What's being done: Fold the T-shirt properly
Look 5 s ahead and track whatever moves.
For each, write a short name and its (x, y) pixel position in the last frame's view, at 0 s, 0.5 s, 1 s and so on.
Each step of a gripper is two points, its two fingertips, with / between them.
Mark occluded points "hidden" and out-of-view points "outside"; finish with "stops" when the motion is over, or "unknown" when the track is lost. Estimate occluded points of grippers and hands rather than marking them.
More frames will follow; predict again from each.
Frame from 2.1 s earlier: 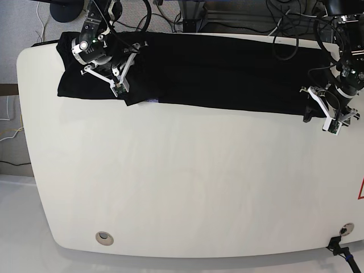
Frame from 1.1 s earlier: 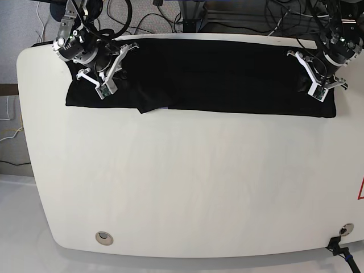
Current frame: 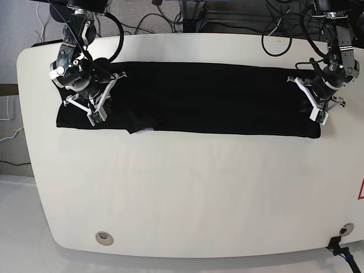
black T-shirt with sun print: (186, 98) (186, 98) (186, 98) (185, 98) (177, 98) (159, 97) (148, 97) stops
robot's left gripper: (298, 115)/(298, 115) (352, 111)/(337, 107) (330, 109)/(317, 108) (313, 111)/(300, 109) (296, 109)/(295, 108) (228, 104)/(227, 104) (198, 108)/(197, 107) (183, 109)/(171, 97) (170, 107)/(163, 93) (217, 110)/(209, 99) (215, 108)/(207, 98)
robot's right gripper: (110, 105)/(110, 105) (116, 106)/(115, 107) (116, 106)/(115, 106) (116, 106)/(115, 106) (116, 106)/(115, 106) (120, 102)/(119, 103) (120, 102)/(119, 102) (120, 102)/(119, 103) (120, 102)/(119, 102) (117, 105)/(116, 105) (81, 118)/(57, 119)

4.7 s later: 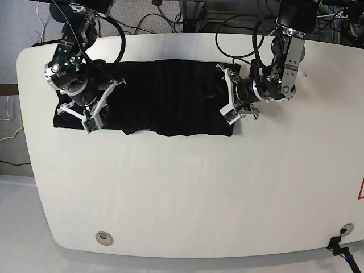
black T-shirt with sun print: (146, 97) (146, 97) (147, 97) (148, 97) (153, 97) (160, 97) (163, 106) (185, 104) (183, 104) (179, 103) (176, 102)
robot's left gripper: (215, 108)/(207, 98) (215, 108)/(207, 98) (215, 107)/(207, 97) (215, 106)/(207, 96) (215, 106)/(207, 96) (210, 107)/(202, 98) (190, 115)/(182, 106) (197, 125)/(188, 114) (242, 125)/(233, 118) (226, 113)/(217, 105) (215, 110)/(207, 103)
robot's right gripper: (108, 118)/(107, 118) (66, 114)/(43, 111) (71, 102)/(54, 95) (75, 103)/(65, 99) (70, 99)/(68, 98) (111, 108)/(109, 108) (167, 115)/(166, 116) (192, 112)/(191, 113) (188, 112)/(186, 113) (188, 113)/(186, 113) (205, 109)/(204, 110)

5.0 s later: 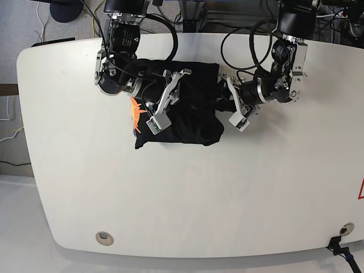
black T-shirt with sun print: (176, 102) (176, 102) (176, 101) (176, 101) (176, 100) (180, 103) (182, 106) (183, 109) (184, 115) stops
robot's left gripper: (215, 110)/(207, 103) (212, 109)/(204, 102) (243, 138)/(233, 128) (187, 102)/(180, 88) (177, 85)/(171, 72) (213, 118)/(206, 109) (211, 135)/(205, 122) (197, 85)/(191, 72) (216, 120)/(209, 109) (228, 121)/(221, 110) (254, 109)/(249, 103)
robot's right gripper: (205, 109)/(204, 110) (219, 101)/(208, 108) (235, 103)/(217, 121) (168, 146)/(154, 155) (162, 135)/(162, 135) (156, 122)/(156, 122) (162, 141)/(162, 141) (168, 146)/(168, 146) (161, 129)/(161, 129) (153, 141)/(153, 141) (119, 113)/(119, 113)

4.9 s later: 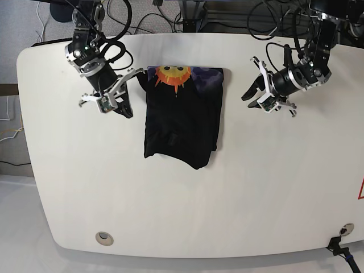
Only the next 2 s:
robot's left gripper: (247, 108)/(243, 103) (272, 62)/(266, 58) (262, 11)/(257, 9) (248, 9)/(244, 8) unknown
robot's right gripper: (130, 123)/(130, 123) (119, 57)/(118, 57) outside outside unknown

